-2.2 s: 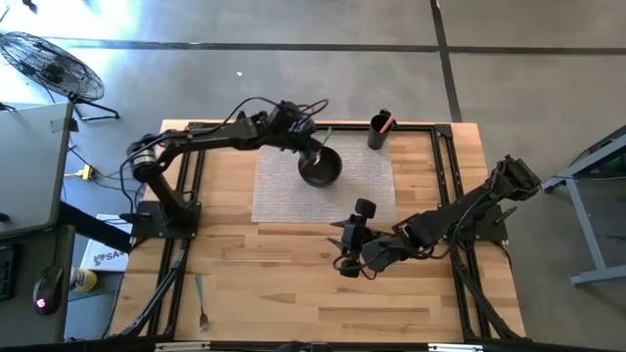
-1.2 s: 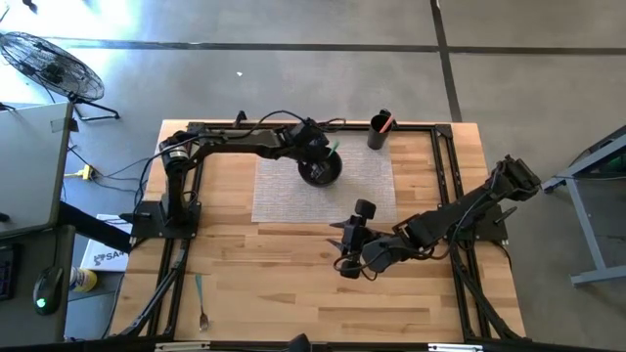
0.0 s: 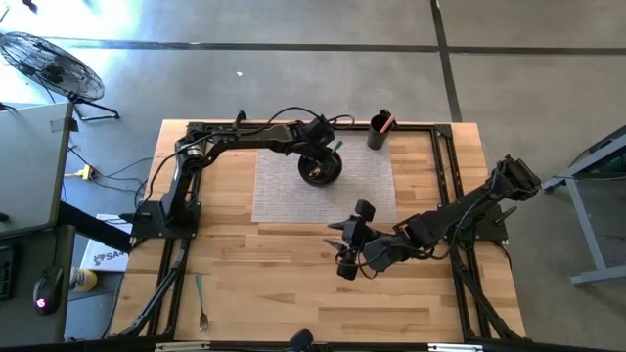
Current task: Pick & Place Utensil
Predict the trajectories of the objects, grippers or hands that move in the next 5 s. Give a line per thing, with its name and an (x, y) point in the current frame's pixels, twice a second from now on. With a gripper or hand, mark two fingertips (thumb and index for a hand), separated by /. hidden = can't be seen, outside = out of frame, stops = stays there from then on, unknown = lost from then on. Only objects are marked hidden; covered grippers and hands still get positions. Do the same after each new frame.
teal-handled fork: (202, 302) (202, 302) (202, 302) (202, 302) (202, 302) (202, 302) hidden (219, 298) (241, 282) (282, 230) (298, 177)
robot's left gripper: (328, 152)/(330, 155) (303, 152)/(305, 156) (241, 225)/(242, 229) (216, 275)/(214, 279) (206, 295)/(202, 298) (209, 306)/(201, 309) (210, 304)/(202, 308) (214, 302)/(213, 302) (244, 284)/(243, 284) (269, 232)/(269, 232) (294, 167)/(294, 167)
robot's right gripper: (324, 239)/(328, 228) (324, 239)/(328, 227) (323, 234)/(327, 221) (317, 212)/(322, 200) (303, 215)/(308, 204) (298, 220)/(303, 210) (298, 225)/(304, 214) (301, 229)/(307, 217) (306, 239)/(312, 227) (317, 235)/(324, 223) (351, 247)/(356, 236)

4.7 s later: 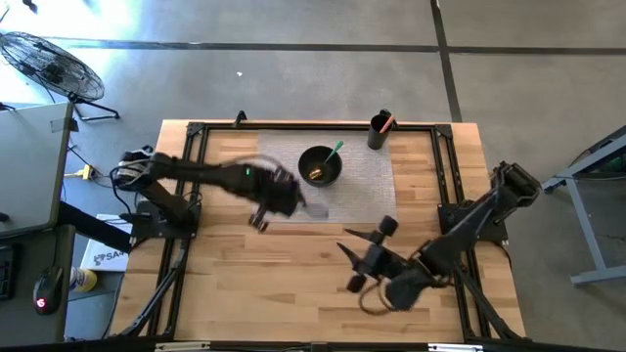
teal-handled fork: (298, 202) (298, 160) (304, 162) (309, 164) stops
robot's left gripper: (280, 203)/(280, 203) (302, 158)/(302, 158) (310, 163)/(310, 163) (318, 162)/(318, 163) (318, 163)/(318, 164) (318, 162)/(318, 165) (300, 161)/(300, 162) (275, 191)/(275, 191) (250, 193)/(250, 193) (236, 189)/(236, 189) (237, 188)/(237, 188)
robot's right gripper: (336, 241)/(342, 229) (352, 239)/(359, 228) (352, 237)/(358, 227) (347, 238)/(352, 228) (346, 239)/(352, 229) (347, 240)/(352, 230) (340, 247)/(344, 236) (332, 237)/(337, 227) (321, 217)/(322, 211) (364, 197)/(364, 197) (380, 203)/(380, 203)

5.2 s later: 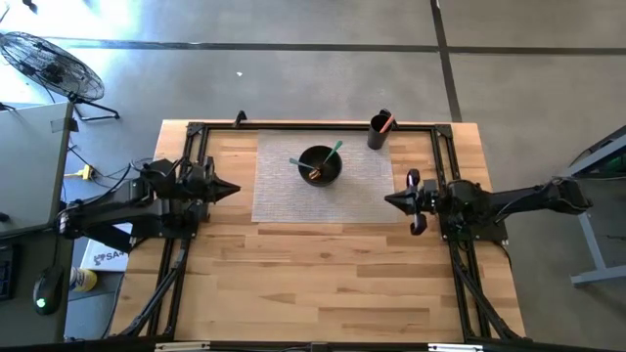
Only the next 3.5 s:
pink straw: (384, 128) (384, 128) (384, 128) (387, 128) (394, 124) (402, 118) stops
human hand: outside outside outside outside outside (35, 318)/(20, 297) (60, 308)/(52, 283) (61, 306)/(53, 283)
robot's left gripper: (240, 188)/(240, 189) (246, 192)/(246, 192) (242, 190)/(242, 191) (248, 178)/(248, 178) stops
robot's right gripper: (384, 199)/(384, 199) (390, 182)/(390, 182) stops

